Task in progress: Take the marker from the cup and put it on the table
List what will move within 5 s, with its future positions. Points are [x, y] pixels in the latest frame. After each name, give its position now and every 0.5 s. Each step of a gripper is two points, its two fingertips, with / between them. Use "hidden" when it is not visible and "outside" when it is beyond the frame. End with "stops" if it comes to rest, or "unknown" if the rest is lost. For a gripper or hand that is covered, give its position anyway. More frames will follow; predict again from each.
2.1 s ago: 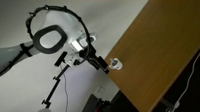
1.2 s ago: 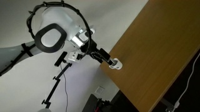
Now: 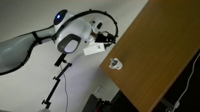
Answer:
gripper: [115, 42]/[104, 46] [110, 43]/[100, 47] [111, 42]/[100, 47] [105, 41]/[96, 48] [105, 45]/[97, 52] [107, 49]/[100, 56] [106, 54]/[100, 60] [107, 54]/[100, 61] [110, 56]/[104, 62] [112, 57]/[106, 63] [113, 58]/[107, 64]

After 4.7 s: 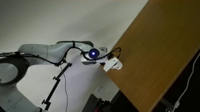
gray marker with red cap: [115, 63] [115, 63] [115, 63] [115, 63] [115, 63] [115, 62] [113, 61] [110, 59] [106, 58] [109, 57] [113, 55]
gripper: [112, 58]/[106, 63] [113, 58]/[107, 64] [113, 58]/[108, 63] [114, 58]/[109, 63] [112, 59]/[111, 61] [112, 59]/[111, 60] [112, 57]/[110, 58] [109, 56]/[107, 57] [103, 55]/[102, 57] [105, 53]/[104, 55] [111, 50]/[110, 52]

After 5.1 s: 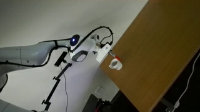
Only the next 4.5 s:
gray marker with red cap: [114, 55] [117, 50] [119, 46] [120, 43] [122, 46] [127, 47] [131, 48] [133, 50] stops
gripper: [111, 50]/[110, 52] [113, 49]/[111, 51] [115, 42]/[114, 44] [115, 40]/[114, 43] [118, 43]/[117, 45] [122, 44]/[121, 46] [126, 46]/[125, 48] [128, 47]/[127, 49] [129, 44]/[126, 49] [123, 35]/[119, 43]

